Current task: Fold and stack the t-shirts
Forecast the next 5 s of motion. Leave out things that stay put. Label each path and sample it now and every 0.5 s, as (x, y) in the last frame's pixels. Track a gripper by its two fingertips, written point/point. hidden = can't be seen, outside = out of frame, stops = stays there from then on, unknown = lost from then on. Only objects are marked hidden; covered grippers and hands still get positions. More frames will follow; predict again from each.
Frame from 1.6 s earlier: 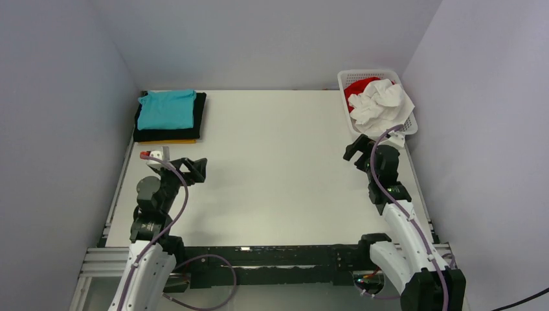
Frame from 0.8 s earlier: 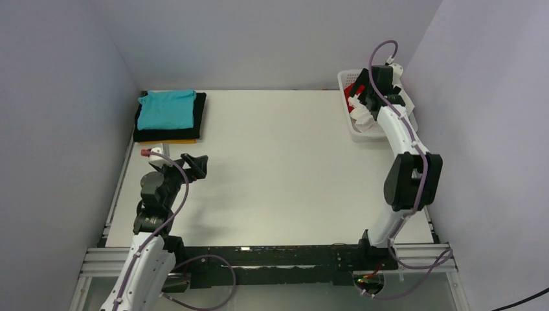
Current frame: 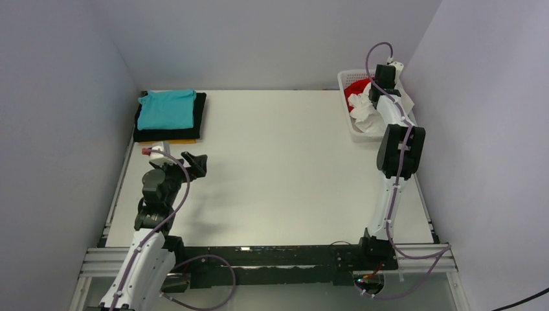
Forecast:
white t-shirt: (380, 107) (332, 129) (284, 152) (258, 172) (258, 172) (260, 171) (260, 172) (256, 155) (251, 133) (252, 153) (243, 160)
robot's left gripper: (183, 159)/(205, 155) (182, 158)/(204, 154) (181, 162)/(202, 157) (181, 169)/(201, 160) (193, 190)/(212, 177) (224, 177)/(224, 177) (218, 180)/(218, 180) (187, 142)/(187, 142) (135, 121)/(135, 121) (111, 134)/(111, 134) (129, 104)/(129, 104)
robot's right gripper: (380, 97)/(381, 98) (375, 42)/(377, 42) (298, 55)/(299, 54) (317, 136)/(341, 135) (312, 156)/(335, 159) (307, 162)/(328, 166) (312, 171)/(313, 171) (334, 133)/(335, 133) (374, 107)/(375, 108) (387, 121)/(388, 121) (370, 120)/(371, 120)

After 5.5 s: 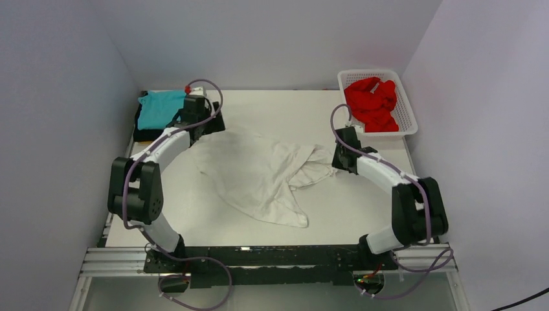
white t-shirt: (256, 170) (251, 167) (250, 167) (251, 168) (260, 163) (274, 153) (241, 126) (220, 147) (262, 179) (266, 185) (266, 186)
robot's left gripper: (200, 128)/(222, 124) (287, 181)/(305, 198) (299, 214)/(312, 230) (300, 216)/(309, 226) (287, 208)/(287, 208) (214, 130)/(214, 130) (119, 84)/(119, 84) (39, 33)/(39, 33) (214, 87)/(217, 88) (215, 107)/(239, 108) (214, 156)/(237, 155)
robot's right gripper: (339, 163)/(339, 164) (340, 165)/(340, 165) (339, 166)/(340, 166) (340, 166)/(341, 167) (341, 165)/(341, 165) (341, 133)/(341, 133) (367, 86)/(368, 86) (395, 83)/(396, 82) (344, 126)/(348, 126) (326, 134)/(349, 137) (324, 150)/(345, 156)

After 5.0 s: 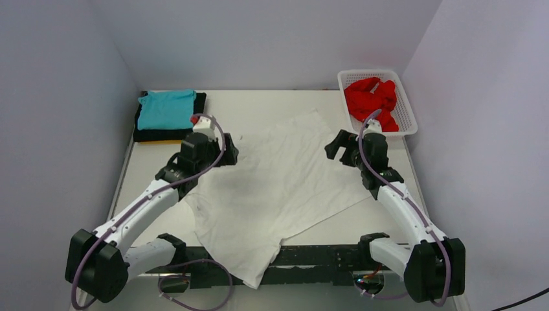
white t-shirt: (266, 186) (267, 185) (270, 181) (271, 170) (268, 163) (267, 167) (267, 162) (268, 157) stops
robot's left gripper: (213, 150)/(237, 150) (223, 174)/(244, 171) (238, 159)/(257, 155) (242, 146)/(259, 141) (243, 131)/(260, 126) (238, 147)/(255, 142) (229, 130)/(246, 122) (237, 111)/(252, 100) (233, 109)/(248, 99) (241, 156)/(263, 155) (217, 225)/(237, 224)
robot's right gripper: (326, 147)/(347, 152) (312, 164)/(330, 170) (312, 163)/(332, 170) (317, 152)/(337, 160) (321, 154)/(340, 164) (330, 166)/(351, 177) (300, 147)/(321, 152) (302, 155)/(322, 160) (308, 140)/(329, 146) (330, 153)/(352, 163) (335, 159)/(356, 170)

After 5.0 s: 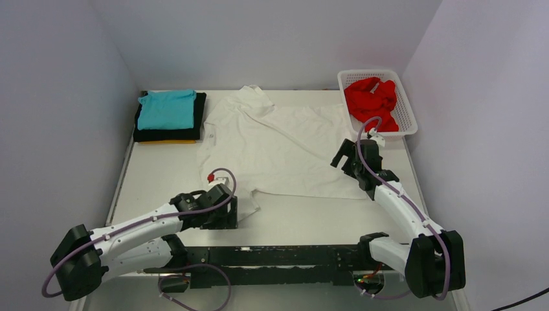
robot's left gripper: (217, 225)/(237, 224) (222, 226)/(232, 225) (235, 219)/(235, 219) (231, 220)/(231, 220) (233, 218)/(233, 218) (218, 238)/(218, 238) (232, 233)/(232, 233) (230, 186)/(230, 186) (217, 158)/(217, 158) (217, 150)/(217, 150) (203, 138)/(225, 134)
robot's right gripper: (335, 159)/(356, 170) (338, 160)/(359, 171) (355, 175)/(374, 192) (356, 191)/(366, 202) (359, 192)/(360, 193) (357, 203)/(358, 203) (355, 205)/(356, 205) (351, 187)/(352, 187) (350, 174)/(351, 174) (350, 164)/(351, 165) (344, 151)/(363, 164)

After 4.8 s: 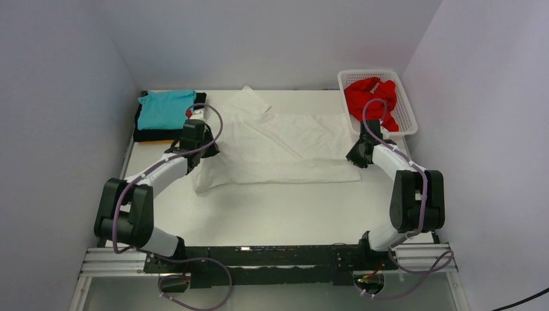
white t-shirt: (271, 146) (271, 146) (271, 147) (268, 163) (266, 178) (266, 187) stops
robot's left gripper: (215, 147)/(217, 146) (204, 141)/(227, 136) (214, 170)/(235, 165) (214, 183)/(234, 177) (211, 209)/(231, 200) (208, 216)/(229, 206) (211, 155)/(234, 149) (228, 95)/(249, 96) (237, 105)/(254, 106) (244, 115)/(257, 114) (249, 121)/(249, 121)
robot's right gripper: (350, 159)/(354, 163) (338, 150)/(359, 161) (310, 160)/(331, 168) (314, 177)/(335, 186) (313, 198)/(333, 208) (318, 207)/(338, 218) (329, 159)/(350, 170) (334, 153)/(355, 166) (333, 156)/(353, 169) stops

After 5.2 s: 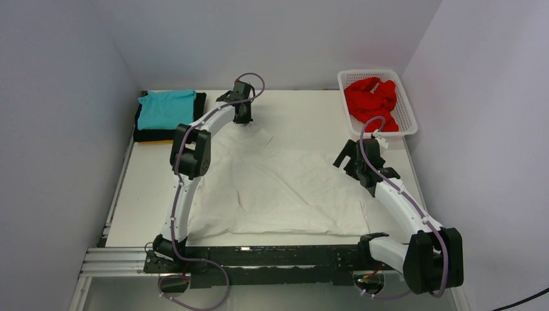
white t-shirt: (266, 187) (268, 188) (270, 189) (271, 190) (272, 190) (273, 191) (276, 194) (276, 196) (275, 199) (275, 200) (275, 203)
robot's left gripper: (246, 123)/(246, 123) (246, 121)/(246, 121) (249, 135)/(249, 135) (246, 134)/(246, 134) (241, 136)/(241, 136) (241, 139)/(241, 139) (235, 157)/(235, 157) (227, 178)/(227, 178) (216, 194)/(216, 194) (204, 189)/(204, 189) (203, 205)/(203, 205)
robot's right gripper: (338, 161)/(359, 173) (342, 149)/(363, 161) (338, 143)/(357, 153) (349, 152)/(357, 156) (353, 156)/(356, 157) (353, 155)/(353, 155) (354, 159)/(354, 159) (357, 161)/(358, 161) (358, 170)/(358, 170) (359, 165)/(360, 165) (360, 178)/(361, 179)

